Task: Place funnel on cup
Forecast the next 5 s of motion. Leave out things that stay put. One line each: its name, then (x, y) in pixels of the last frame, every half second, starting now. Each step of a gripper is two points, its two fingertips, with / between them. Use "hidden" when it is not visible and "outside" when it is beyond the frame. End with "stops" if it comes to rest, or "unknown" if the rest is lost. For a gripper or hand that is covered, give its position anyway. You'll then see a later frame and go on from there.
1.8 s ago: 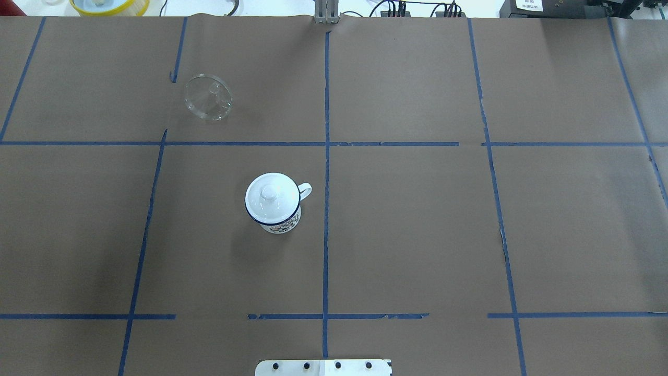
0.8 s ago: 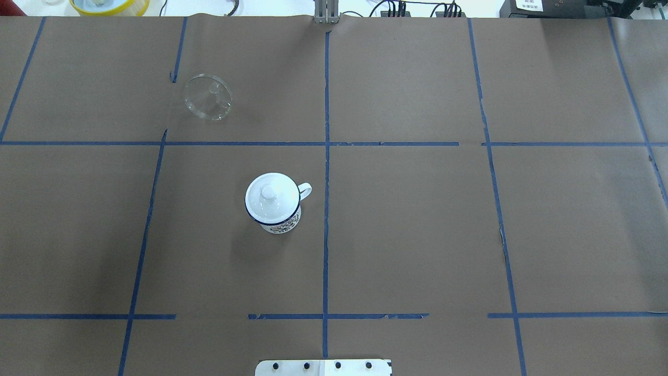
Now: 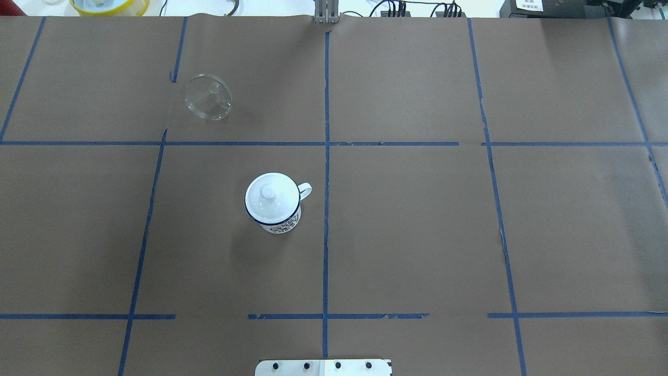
white lid with knob: (272, 197) (272, 197) (272, 197) (272, 197) (272, 197) (272, 197) (273, 197) (273, 197) (268, 195) (244, 177) (221, 170)
robot's left gripper: outside (137, 115)/(183, 116) (225, 173)/(272, 173) (242, 181)/(287, 182) (247, 193)/(286, 195) (254, 195)/(283, 197) (258, 194)/(285, 196) (262, 195)/(280, 196) (258, 192)/(276, 193) (224, 163)/(242, 166) (178, 170)/(195, 173)

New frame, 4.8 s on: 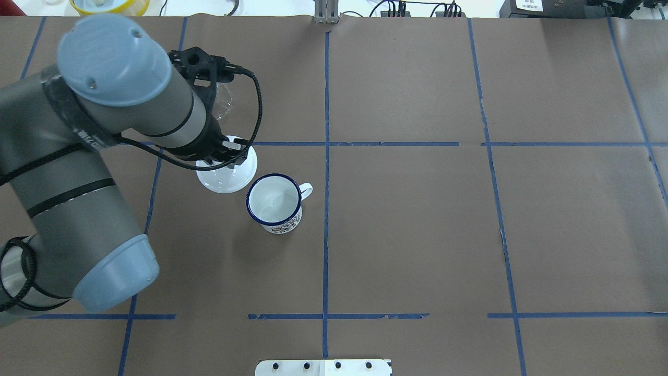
white lid with knob: (227, 164) (215, 177) (203, 191) (198, 198) stops
clear glass funnel: (209, 97) (209, 97) (209, 97) (209, 97) (209, 97) (209, 97) (209, 97) (209, 97) (209, 98) (201, 88) (187, 68)
robot's left gripper: (196, 162)/(214, 166) (174, 183)/(191, 185) (183, 193)/(198, 195) (176, 186)/(209, 193) (172, 147)/(214, 149) (191, 130)/(228, 115) (200, 127)/(229, 104) (203, 108)/(229, 84) (205, 93)/(226, 71) (215, 77)/(220, 72) (206, 41)/(207, 40)

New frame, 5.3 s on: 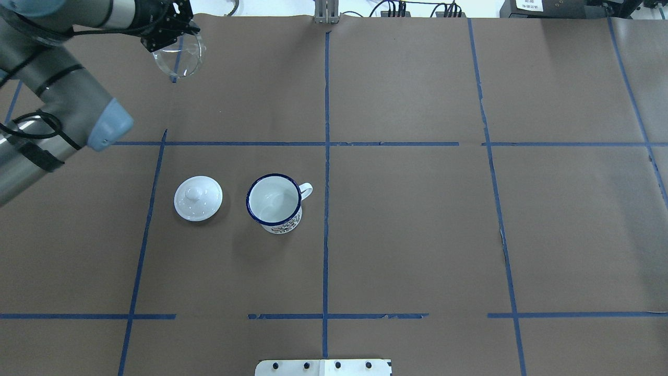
clear glass funnel: (177, 54) (147, 71) (183, 119) (225, 154) (257, 178) (272, 193) stops
robot's left gripper: (183, 27)/(184, 26) (167, 43)/(168, 42) (219, 106)/(221, 104) (262, 144)/(264, 144) (288, 179)/(290, 179) (297, 205)/(299, 204) (301, 204)/(309, 203) (283, 190)/(315, 186) (259, 164)/(305, 161) (212, 111)/(257, 111) (75, 56)/(116, 63)

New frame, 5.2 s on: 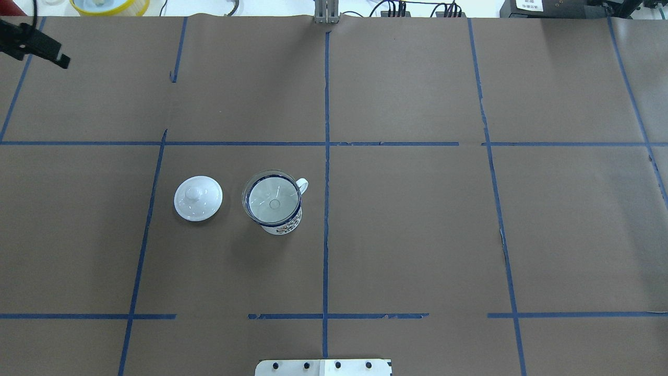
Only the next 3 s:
robot's left gripper: (23, 58)/(64, 66) outside outside outside outside stops

